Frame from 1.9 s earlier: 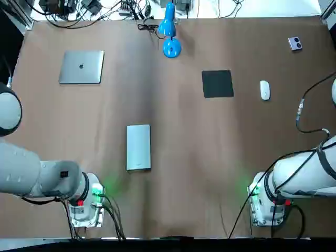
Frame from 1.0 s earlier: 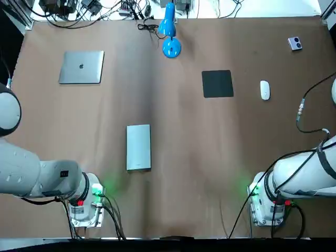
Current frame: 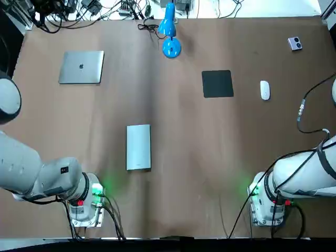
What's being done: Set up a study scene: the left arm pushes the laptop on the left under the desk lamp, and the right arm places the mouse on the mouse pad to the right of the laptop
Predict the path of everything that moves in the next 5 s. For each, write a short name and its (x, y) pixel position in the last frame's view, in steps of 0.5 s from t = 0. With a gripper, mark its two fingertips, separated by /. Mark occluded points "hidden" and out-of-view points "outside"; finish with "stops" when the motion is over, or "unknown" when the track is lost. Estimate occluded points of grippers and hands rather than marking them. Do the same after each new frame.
silver laptop: (82, 67) (82, 67) (82, 67) (82, 67) (82, 67) (82, 67) (82, 67) (83, 67) (87, 66) (94, 65) (100, 64)
white computer mouse: (265, 90) (265, 90) (265, 90) (265, 90) (265, 90) (265, 90) (265, 91) (258, 78) (247, 74) (234, 77) (221, 80)
left gripper: (44, 29)/(65, 18) (47, 47)/(59, 31) (49, 60)/(54, 45) (57, 66)/(62, 52) (59, 70)/(64, 56) (60, 73)/(64, 58) (59, 75)/(62, 62) (60, 75)/(63, 61) (66, 74)/(69, 60) (72, 74)/(76, 59) (79, 74)/(83, 59)
right gripper: outside (281, 17)/(300, 19) (272, 50)/(288, 53) (263, 74)/(278, 78) (260, 86)/(273, 89) (259, 90)/(272, 91) (259, 91)/(271, 92) (253, 78)/(264, 79) (241, 74)/(253, 75) (228, 77)/(240, 77) (216, 79)/(227, 80)

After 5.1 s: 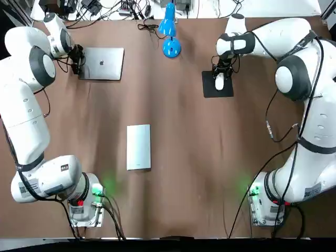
silver laptop: (101, 64) (112, 64) (122, 65) (134, 67) (145, 69) (155, 71) (162, 72) (167, 73) (171, 74) stops
left gripper: (80, 74)/(83, 59) (91, 74)/(94, 60) (102, 76)/(104, 61) (113, 78)/(115, 64) (124, 80)/(125, 66) (134, 82)/(135, 68) (140, 83)/(141, 68) (145, 84)/(146, 69) (149, 85)/(149, 71) (149, 85)/(150, 71) (140, 78)/(143, 64)
right gripper: (214, 80)/(226, 80) (216, 73)/(229, 75) (218, 65)/(233, 67) (244, 30)/(260, 32) (271, 10)/(289, 12) (287, 3)/(307, 4) (291, 4)/(311, 5) stops

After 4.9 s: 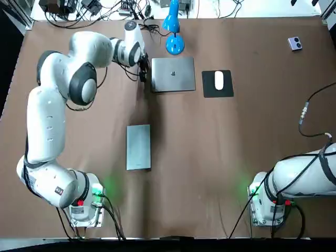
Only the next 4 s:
left gripper: (144, 82)/(147, 68) (130, 68)/(134, 53) (107, 57)/(119, 45) (81, 39)/(96, 35) (67, 22)/(85, 18) outside outside outside outside

